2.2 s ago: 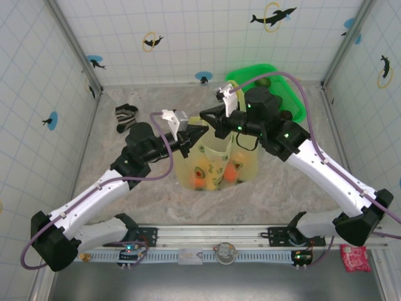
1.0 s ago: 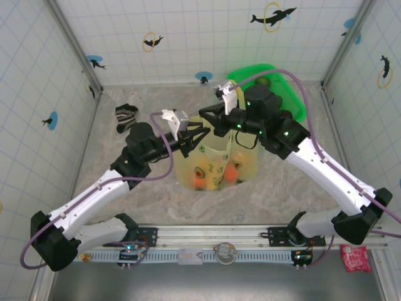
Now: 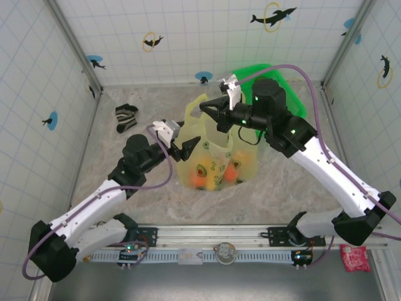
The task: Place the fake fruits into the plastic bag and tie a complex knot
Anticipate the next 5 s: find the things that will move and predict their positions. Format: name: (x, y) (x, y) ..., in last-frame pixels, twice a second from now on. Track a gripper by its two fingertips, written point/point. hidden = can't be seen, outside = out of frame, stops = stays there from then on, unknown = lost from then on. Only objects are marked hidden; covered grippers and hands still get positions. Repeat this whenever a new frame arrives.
robot's left gripper: (185, 124)/(199, 137) (190, 125)/(202, 137) (190, 128)/(201, 141) (187, 126)/(199, 139) (186, 121)/(201, 136) (197, 120)/(209, 135) (207, 129)/(207, 129) (205, 129)/(205, 129) (201, 134)/(201, 134) stops
robot's right gripper: (201, 107)/(201, 107) (213, 96)/(223, 91) (210, 99)/(218, 96) (210, 96)/(210, 96) (200, 108)/(200, 108) (199, 111)/(199, 111) (209, 114)/(209, 114) (219, 106)/(229, 100) (245, 117)/(265, 105) (239, 109)/(252, 96) (228, 115)/(237, 101)

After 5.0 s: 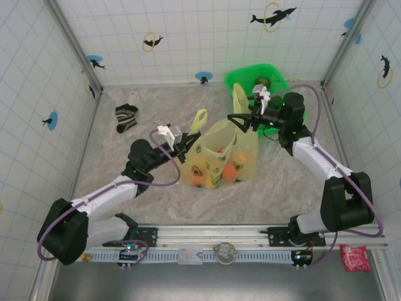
yellow plastic bag of fruit: (222, 150) (223, 150) (220, 153) (216, 156) (214, 160) (215, 161) (215, 161) (214, 161) (215, 163) stops
robot's left gripper: (200, 133)/(200, 134) (200, 134)/(200, 134) (201, 134)/(201, 134) (211, 129)/(211, 129) (213, 137)/(214, 140) (211, 138)/(214, 146) (212, 138)/(215, 146) (211, 137)/(214, 143) (212, 138)/(214, 145) (214, 138)/(216, 143) (215, 139)/(215, 140)
robot's right gripper: (228, 115)/(237, 101) (235, 106)/(243, 99) (230, 111)/(231, 110) (225, 129)/(225, 129) (213, 132)/(213, 132) (212, 136)/(212, 136) (211, 141)/(211, 141) (216, 138)/(216, 138) (215, 140)/(216, 140) (215, 143)/(215, 143) (215, 141)/(216, 139)

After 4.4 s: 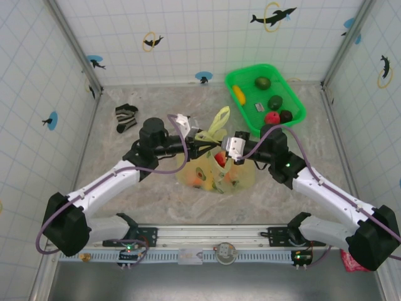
robot's left gripper: (213, 136)/(216, 145) (216, 140)/(216, 140) (214, 144)/(214, 144) (213, 147)/(213, 147) (213, 147)/(213, 147) (213, 149)/(213, 149) (213, 150)/(213, 150) (212, 144)/(214, 151) (205, 139)/(210, 150) (211, 144)/(213, 151) (214, 147)/(214, 147)
robot's right gripper: (215, 143)/(215, 142) (215, 141)/(216, 141) (223, 138)/(232, 120) (224, 109)/(227, 103) (211, 145)/(212, 135) (212, 159)/(213, 146) (211, 154)/(212, 150) (213, 152)/(213, 151) (214, 151)/(214, 151) (213, 151)/(214, 151) (221, 146)/(222, 134)

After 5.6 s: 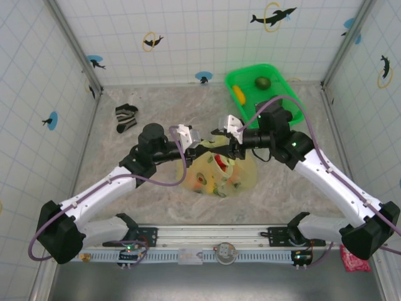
robot's right gripper: (210, 150)/(212, 134) (213, 148)/(215, 134) (220, 136)/(223, 126) (216, 147)/(218, 134) (214, 152)/(216, 138) (213, 153)/(214, 141) (216, 147)/(218, 135) (211, 155)/(212, 143) (213, 152)/(214, 145) (214, 152)/(214, 150) (214, 147)/(215, 147)

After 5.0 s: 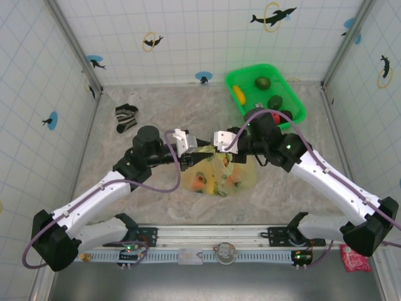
robot's left gripper: (210, 144)/(212, 154) (203, 153)/(206, 163) (201, 154)/(204, 164) (201, 148)/(203, 160) (208, 129)/(211, 134) (215, 147)/(216, 155) (218, 153)/(219, 163) (219, 154)/(219, 155) (217, 153)/(217, 153) (212, 154)/(212, 154) (211, 153)/(211, 153)
robot's right gripper: (214, 147)/(215, 147) (217, 152)/(217, 152) (217, 154)/(217, 154) (215, 152)/(215, 152) (218, 149)/(218, 148) (218, 149)/(219, 149) (218, 149)/(218, 149) (217, 149)/(217, 149) (218, 150)/(220, 143) (218, 165)/(223, 151) (220, 151)/(227, 144)

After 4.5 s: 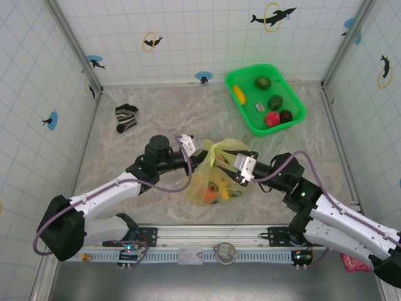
yellow plastic bag of fruit: (219, 172) (218, 172) (217, 172) (217, 171) (214, 168) (210, 162) (210, 155) (208, 152) (210, 155) (206, 156) (206, 156)
robot's left gripper: (212, 154)/(212, 154) (211, 153)/(211, 153) (211, 152)/(211, 152) (210, 151)/(210, 151) (195, 140)/(195, 140) (189, 135)/(189, 135) (203, 126)/(203, 126) (198, 131)/(198, 131) (192, 135)/(192, 135) (187, 134)/(192, 137) (181, 130)/(192, 137)
robot's right gripper: (218, 165)/(223, 151) (220, 150)/(227, 143) (210, 157)/(217, 153) (217, 157)/(217, 157) (235, 146)/(235, 146) (244, 142)/(244, 142) (234, 148)/(234, 148) (234, 145)/(234, 145) (232, 151)/(232, 151) stops

